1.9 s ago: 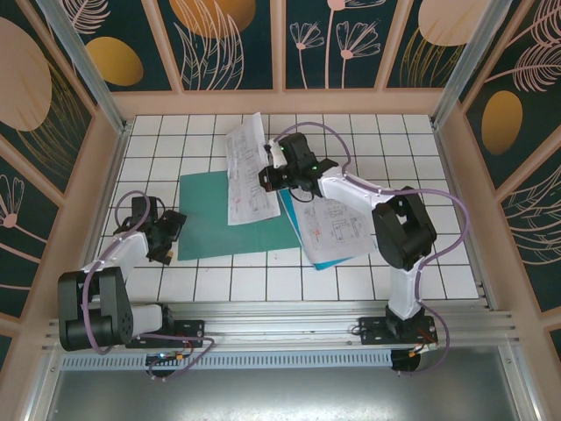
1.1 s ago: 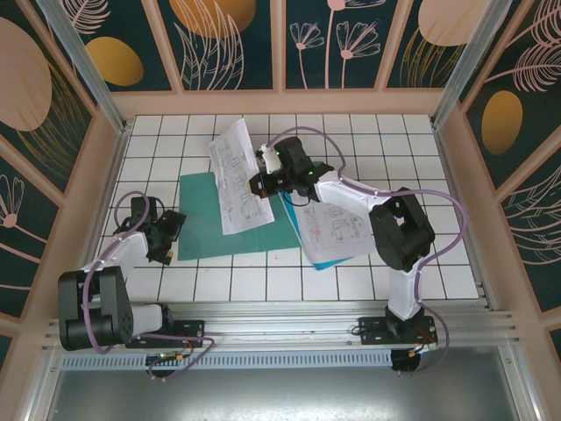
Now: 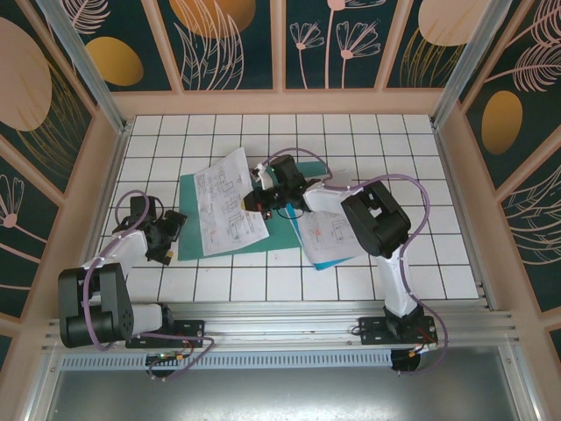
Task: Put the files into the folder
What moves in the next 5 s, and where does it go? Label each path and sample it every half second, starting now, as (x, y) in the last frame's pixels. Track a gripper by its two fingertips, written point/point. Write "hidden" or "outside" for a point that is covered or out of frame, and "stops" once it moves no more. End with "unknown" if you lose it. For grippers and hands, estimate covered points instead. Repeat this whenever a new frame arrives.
white printed sheet: (229, 204) (221, 201) (217, 205) (216, 208) (216, 210) (216, 210) (221, 211) (225, 210) (226, 210) stops
teal folder with metal clip: (255, 209) (255, 209) (255, 209) (255, 209) (255, 209) (255, 209) (259, 208) (263, 207) (264, 206) (270, 205) (278, 203)
stack of printed papers with blue sheet: (329, 218) (329, 218) (329, 218) (329, 218) (328, 218) (328, 218) (332, 216) (336, 214) (337, 213) (343, 212) (351, 206)
robot's left gripper: (173, 251)/(184, 224) (173, 252)/(184, 224) (174, 252)/(185, 224) (174, 252)/(184, 224) (174, 252)/(184, 224) (174, 252)/(184, 224) (175, 251)/(185, 224) (175, 251)/(185, 225) (178, 249)/(188, 225) (191, 238)/(199, 218) (210, 237)/(217, 218)
robot's right gripper: (243, 206)/(243, 206) (235, 205)/(235, 205) (234, 210)/(234, 210) (231, 215)/(232, 215) (231, 216)/(232, 216) (232, 215)/(232, 216) (234, 213)/(240, 216) (243, 213)/(247, 215) (245, 211)/(252, 213) (251, 213)/(252, 213) (247, 211)/(248, 211)

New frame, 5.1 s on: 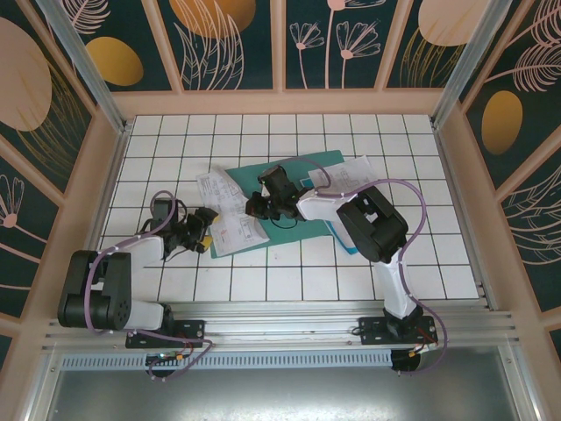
robot's left gripper: (212, 237)/(218, 218) (212, 239)/(218, 219) (212, 239)/(218, 220) (209, 241)/(216, 220) (209, 247)/(216, 227) (209, 247)/(216, 227) (209, 246)/(216, 225) (207, 242)/(214, 222) (245, 230)/(257, 212) (248, 241)/(260, 224) (248, 241)/(260, 224)
robot's right gripper: (247, 211)/(248, 211) (252, 205)/(262, 208) (262, 201)/(267, 203) (267, 206)/(268, 206) (269, 209)/(269, 209) (267, 207)/(267, 207) (266, 211)/(266, 211) (261, 208)/(270, 213) (284, 182)/(297, 191) (275, 201)/(287, 211) (274, 202)/(286, 211)

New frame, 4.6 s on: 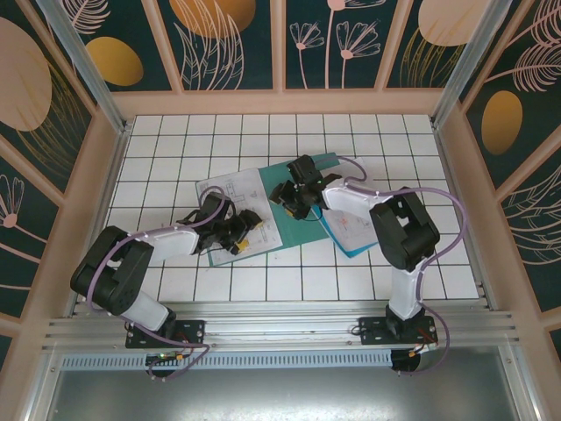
white printed sheet: (238, 215) (238, 215) (238, 215) (238, 215) (238, 215) (236, 215) (235, 212) (233, 207) stops
stack of printed papers with blue sheet: (349, 206) (349, 206) (349, 206) (349, 206) (349, 206) (347, 208) (346, 213) (345, 219) (345, 223) stops
robot's left gripper: (248, 241)/(260, 224) (248, 241)/(260, 224) (248, 241)/(260, 224) (248, 242)/(260, 224) (247, 242)/(259, 225) (247, 242)/(259, 225) (234, 233)/(248, 217) (293, 225)/(307, 214) (314, 256)/(329, 247) (320, 267)/(334, 259) (328, 262)/(329, 262)
robot's right gripper: (274, 200)/(287, 210) (274, 202)/(287, 212) (275, 204)/(288, 213) (277, 205)/(290, 214) (276, 201)/(290, 209) (291, 187)/(308, 198) (309, 185)/(322, 196) (349, 200)/(360, 213) (346, 210)/(358, 223) (347, 214)/(359, 225) (345, 215)/(358, 228)

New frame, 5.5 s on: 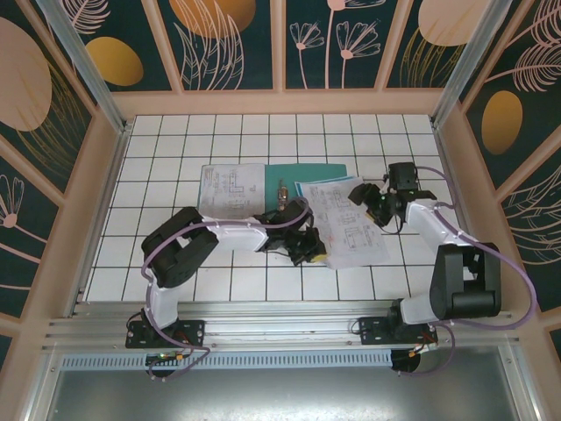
stack of printed papers with blue sheet: (340, 223) (334, 217) (328, 212) (325, 209) (322, 206) stops
robot's left gripper: (324, 255)/(325, 255) (313, 244)/(314, 244) (304, 240)/(304, 240) (301, 236)/(301, 236) (295, 236)/(296, 235) (291, 237)/(298, 232) (291, 234)/(297, 229) (294, 230)/(294, 230) (296, 230)/(297, 230) (293, 234)/(293, 234) (290, 234)/(291, 233)
robot's right gripper: (352, 199)/(366, 213) (355, 199)/(368, 214) (343, 200)/(357, 214) (337, 198)/(351, 211) (323, 198)/(337, 211) (314, 197)/(328, 210) (308, 199)/(321, 212) (309, 194)/(322, 208) (312, 188)/(325, 201) (311, 189)/(324, 202) (306, 200)/(320, 213)

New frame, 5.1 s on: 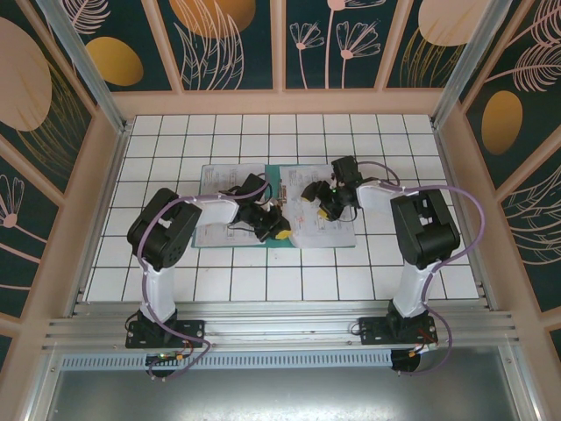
robot's left gripper: (289, 234)/(291, 233) (286, 235)/(292, 231) (287, 234)/(290, 232) (287, 232)/(288, 232) (285, 233)/(286, 232) (283, 235)/(287, 231) (280, 230)/(289, 221) (279, 233)/(288, 225) (280, 234)/(289, 226) (272, 227)/(281, 218) (240, 224)/(247, 216)
robot's right gripper: (304, 199)/(318, 212) (303, 198)/(317, 210) (303, 197)/(316, 210) (311, 182)/(325, 196) (318, 185)/(333, 199) (319, 190)/(334, 204) (320, 189)/(336, 203) (321, 198)/(337, 211) (321, 196)/(337, 209) (315, 184)/(331, 196) (286, 169)/(303, 179)

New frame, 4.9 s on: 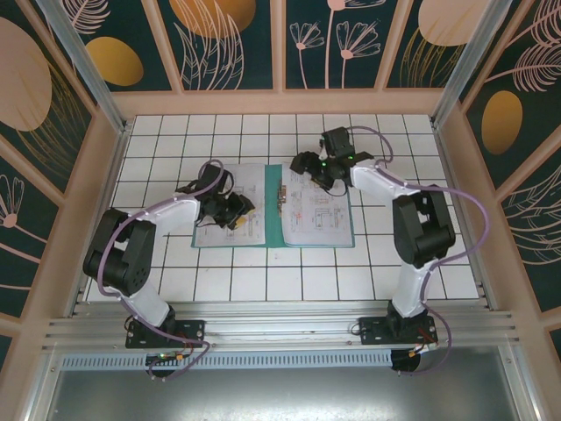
white printed sheet: (231, 204) (231, 205) (231, 205) (231, 205) (231, 205) (232, 205) (233, 204) (247, 210) (265, 214) stops
teal folder with metal clip: (273, 204) (273, 204) (273, 204) (273, 204) (273, 204) (274, 204) (276, 204) (287, 203) (300, 199) stops
stack of printed papers with blue sheet: (316, 203) (316, 203) (316, 203) (316, 203) (316, 203) (318, 202) (319, 202) (329, 194) (334, 183) stops
robot's left gripper: (244, 220)/(252, 211) (237, 226)/(245, 218) (235, 232)/(243, 224) (235, 232)/(243, 225) (236, 232)/(243, 225) (236, 232)/(243, 225) (237, 231)/(245, 224) (254, 235)/(262, 228) (284, 235)/(291, 229) stops
robot's right gripper: (294, 169)/(311, 179) (270, 168)/(287, 177) (265, 170)/(283, 178) (265, 172)/(282, 180) (260, 173)/(278, 181) (260, 173)/(277, 182) (277, 188)/(294, 197) (315, 191)/(327, 204) (312, 191)/(322, 205) (308, 184)/(315, 195) (311, 189)/(316, 196)

